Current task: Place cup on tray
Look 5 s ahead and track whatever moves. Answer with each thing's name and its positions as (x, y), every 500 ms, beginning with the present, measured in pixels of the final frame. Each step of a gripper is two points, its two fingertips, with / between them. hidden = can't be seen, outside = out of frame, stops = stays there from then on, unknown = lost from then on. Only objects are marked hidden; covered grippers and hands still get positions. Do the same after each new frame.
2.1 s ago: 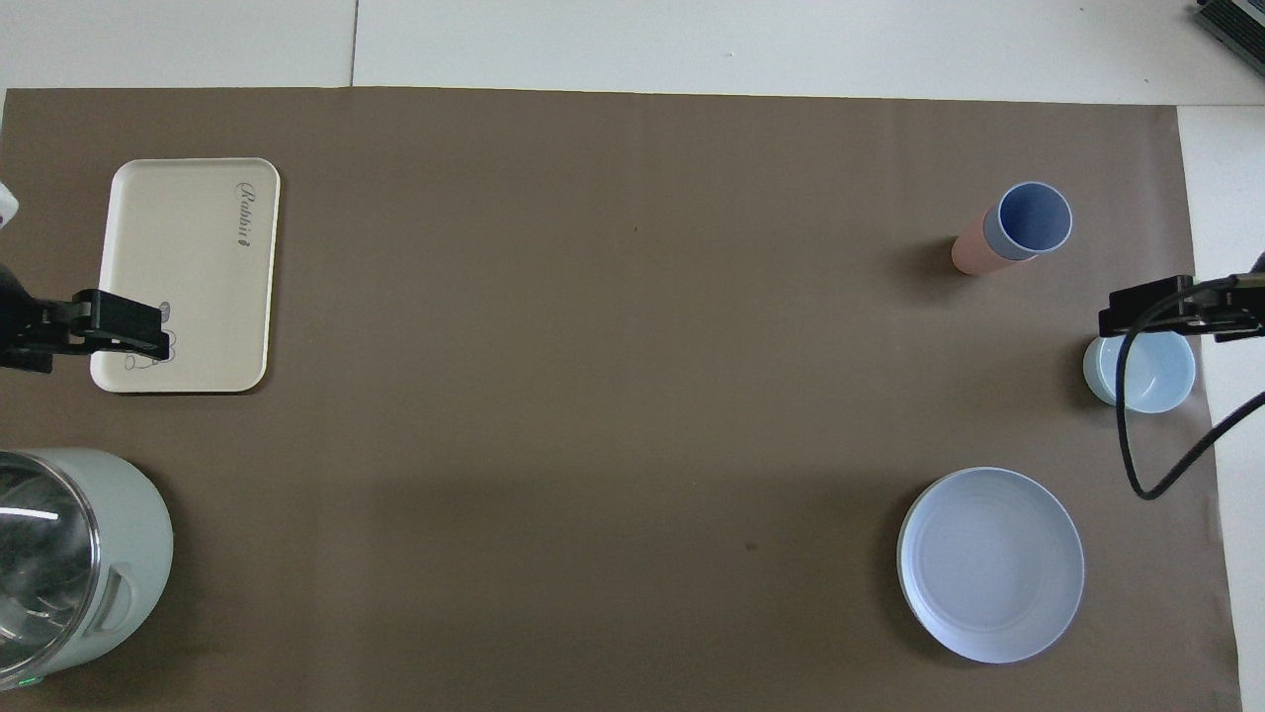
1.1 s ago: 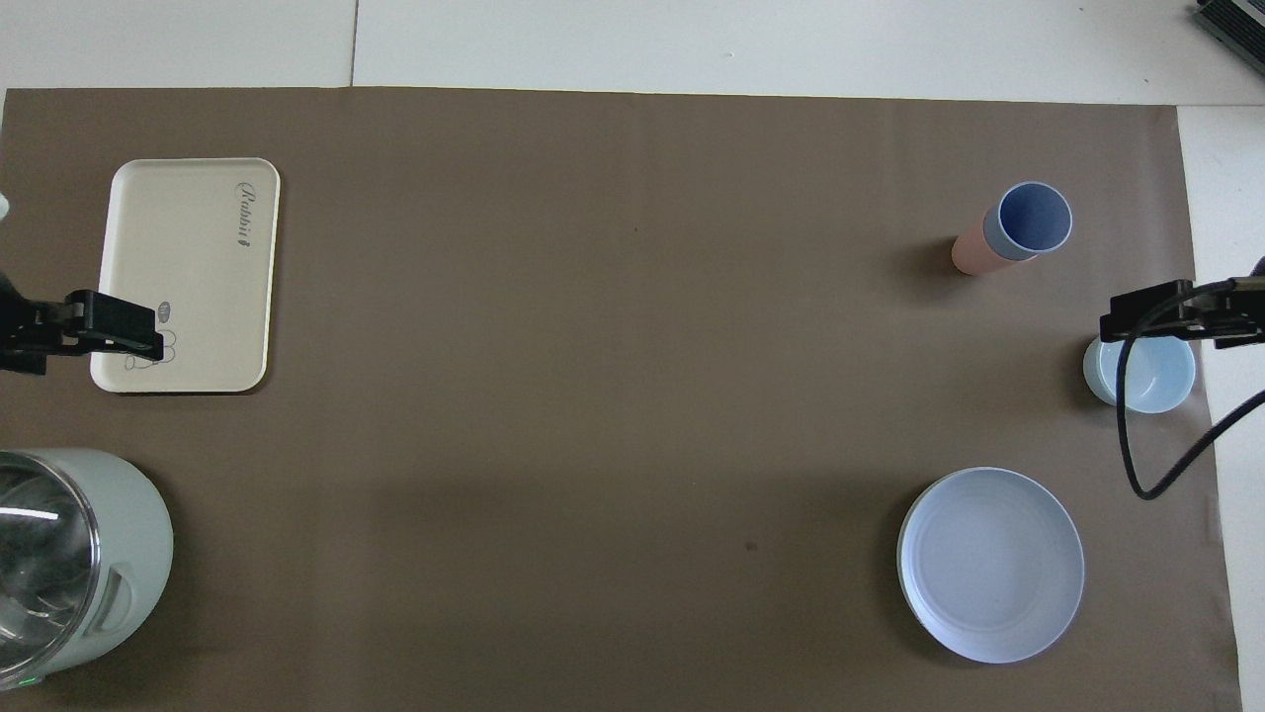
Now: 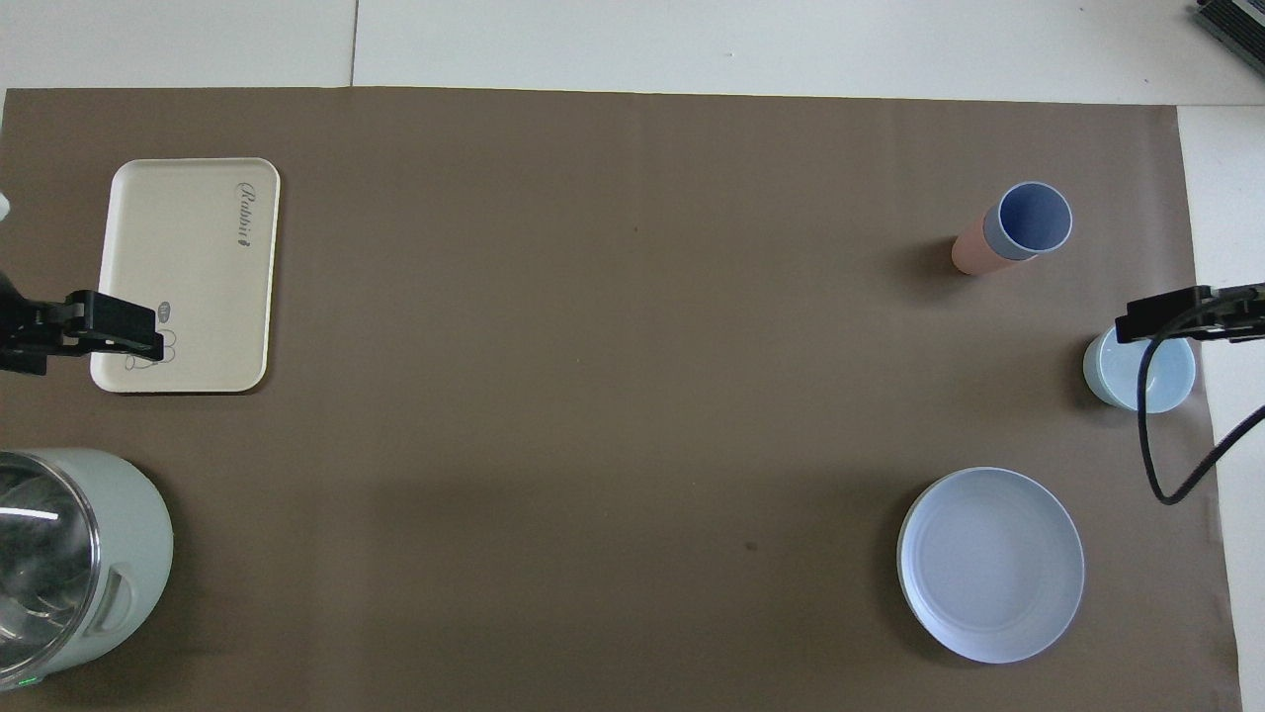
blue ribbed cup: (1016, 227) (1016, 227) (1016, 227) (1016, 227) (1016, 227) (1016, 227) (1016, 227) (1016, 225) (1014, 224) (1012, 221) (1015, 198)
robot's left gripper: (151, 347)/(40, 362) (151, 347)/(40, 362) (151, 347)/(40, 362) (151, 347)/(40, 362) (151, 348)/(40, 362) (152, 348)/(41, 362) (148, 345)/(37, 361) (137, 341)/(26, 358) (134, 326)/(22, 343) (139, 318)/(27, 334) (189, 306)/(90, 320)
robot's right gripper: (1232, 332)/(1127, 331) (1263, 278)/(1173, 314) (1184, 236)/(1127, 289) (1097, 238)/(1059, 289) (1074, 233)/(1041, 285) (1035, 225)/(1005, 278) (1031, 213)/(1000, 266) (1024, 211)/(993, 263) (1008, 208)/(977, 260) (1001, 209)/(973, 254) (1011, 197)/(981, 240)

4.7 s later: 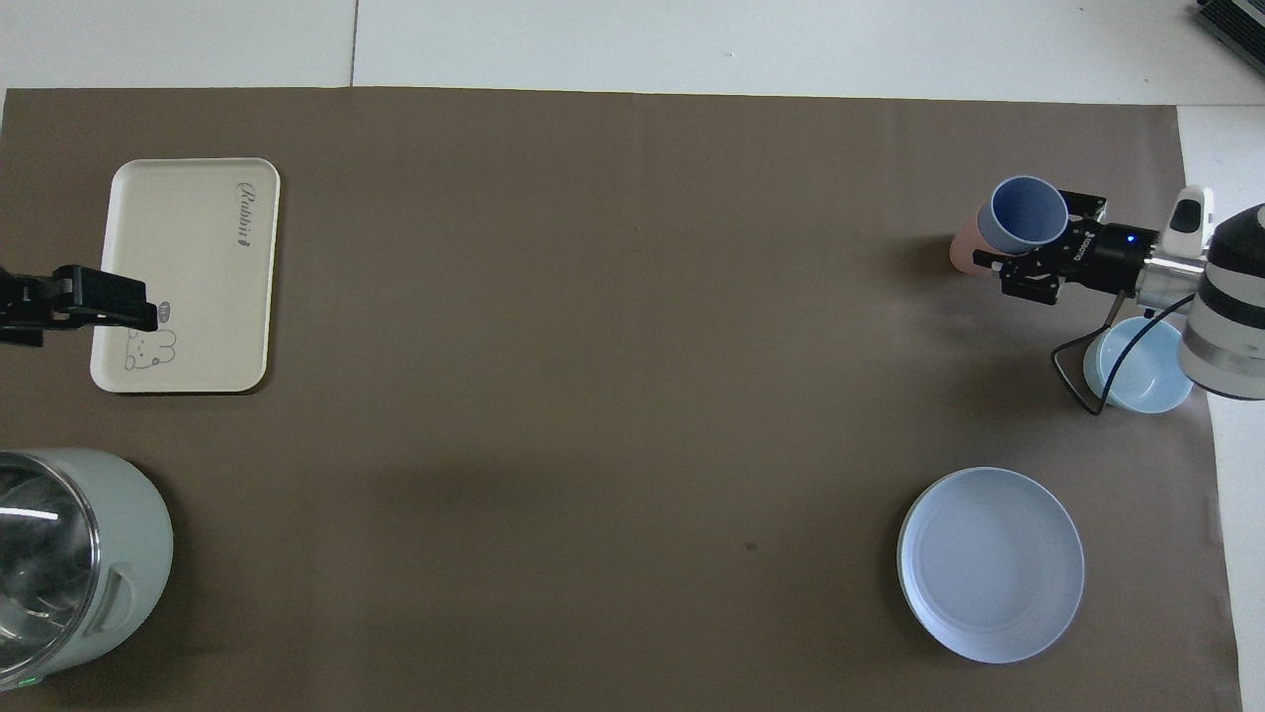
blue ribbed cup: (1012, 220) (1017, 189) (975, 153) (871, 133) (794, 156) (754, 182) (752, 184) (717, 192) (678, 218) (676, 218) (664, 224)
pink cup: (990, 233) (993, 211) (954, 186) (861, 176) (791, 199) (754, 224) (753, 227) (719, 236) (682, 259) (680, 259) (670, 266)
robot's left gripper: (145, 317)/(36, 333) (232, 304)/(136, 314) (329, 251)/(237, 263) (418, 168)/(336, 191) (503, 132)/(429, 163) (565, 163)/(495, 192) (607, 163)/(541, 195) (626, 142)/(575, 176) (615, 158)/(579, 184) (621, 178)/(586, 203) (638, 190)/(604, 214)
robot's right gripper: (1001, 208)/(973, 253) (1016, 184)/(984, 226) (975, 146)/(933, 182) (873, 143)/(822, 171) (786, 179)/(731, 204) (773, 190)/(718, 218) (782, 189)/(725, 218) (733, 213)/(674, 239) (708, 231)/(649, 257) (709, 231)/(650, 258) (695, 237)/(637, 266)

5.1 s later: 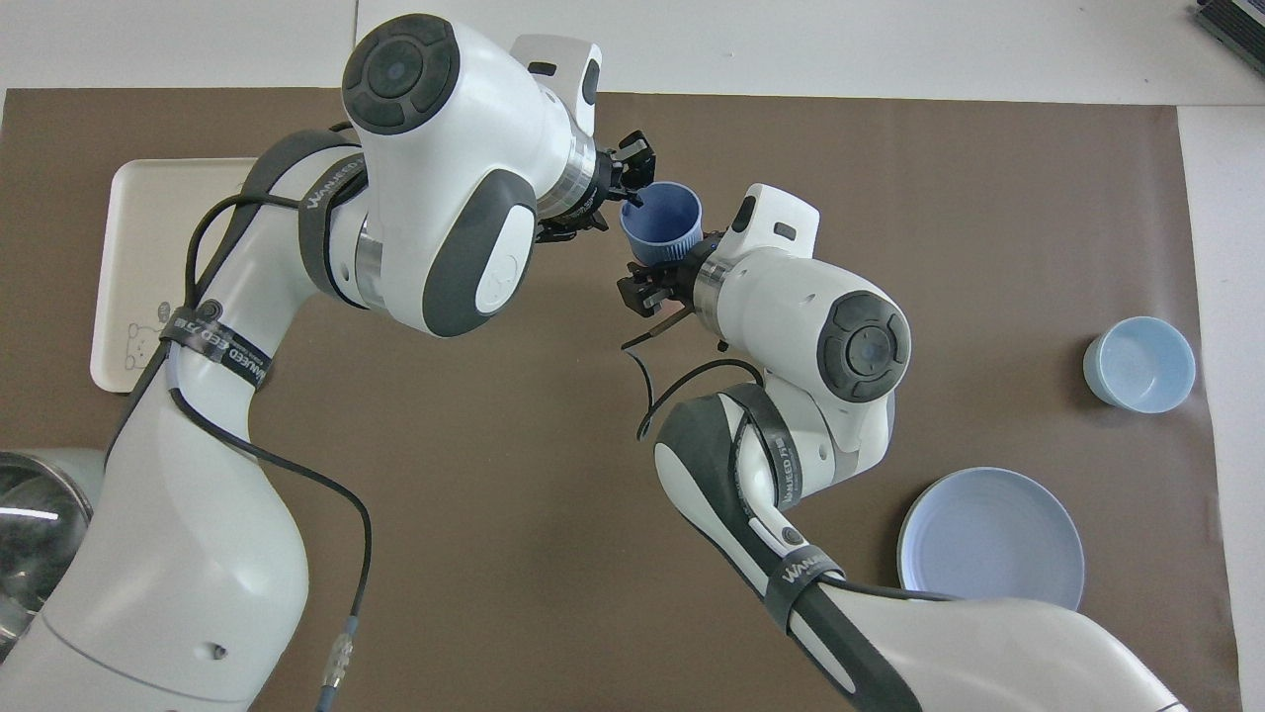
blue ribbed cup: (662, 225) (664, 225) (666, 222) (664, 223) (666, 220) (618, 173) (507, 129) (270, 103) (128, 160) (149, 221) (169, 236)
pink cup: (668, 267) (668, 267) (670, 265) (670, 267) (672, 265) (675, 254) (690, 239) (771, 207) (924, 189) (998, 207) (1007, 209)
robot's left gripper: (635, 194)/(602, 218) (635, 211)/(608, 228) (637, 225)/(627, 231) (631, 231)/(627, 233) (632, 228)/(628, 231) (617, 190)/(612, 193) (397, 112)/(393, 116) (119, 84)/(114, 87) (75, 159)/(70, 161) (92, 222)/(87, 223) (124, 237)/(119, 238)
robot's right gripper: (695, 237)/(637, 266) (696, 238)/(638, 267) (698, 236)/(640, 265) (699, 237)/(641, 267) (700, 236)/(642, 265) (706, 232)/(647, 261) (710, 231)/(651, 260) (824, 179)/(765, 208) (931, 169)/(883, 207) (999, 185)/(958, 227) (1018, 184)/(983, 226)

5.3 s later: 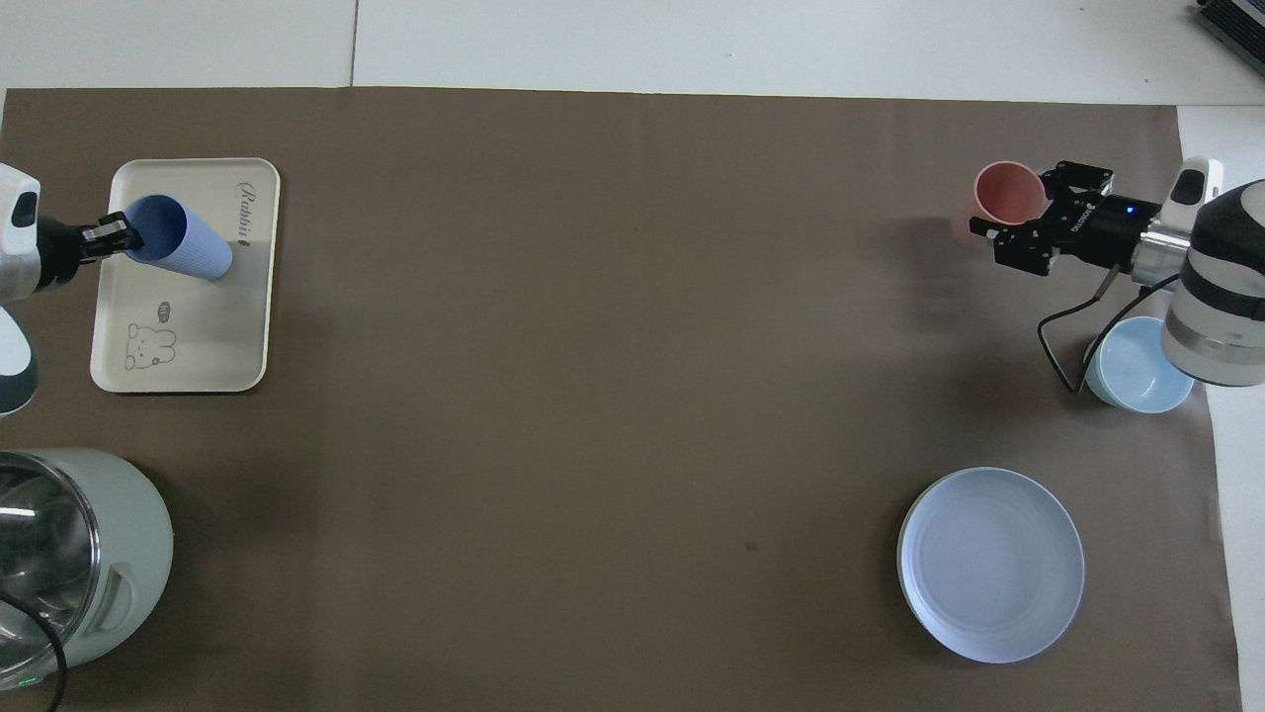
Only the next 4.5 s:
pink cup: (1000, 202) (979, 215) stops
robot's left gripper: (134, 238)/(129, 240) (137, 241)/(121, 247) (146, 215)/(80, 242) (89, 199)/(8, 221) (121, 235)/(16, 246) (119, 299)/outside (119, 308)/outside (112, 303)/outside (105, 302)/outside (103, 298)/outside
robot's right gripper: (999, 178)/(965, 221) (986, 190)/(953, 232) (993, 188)/(954, 237) (1014, 167)/(972, 217) (1017, 153)/(964, 194) (1077, 203)/(997, 220) (1201, 302)/(1096, 298) (1260, 353)/(1144, 344) (1248, 362)/(1132, 355) (1251, 368)/(1135, 360)

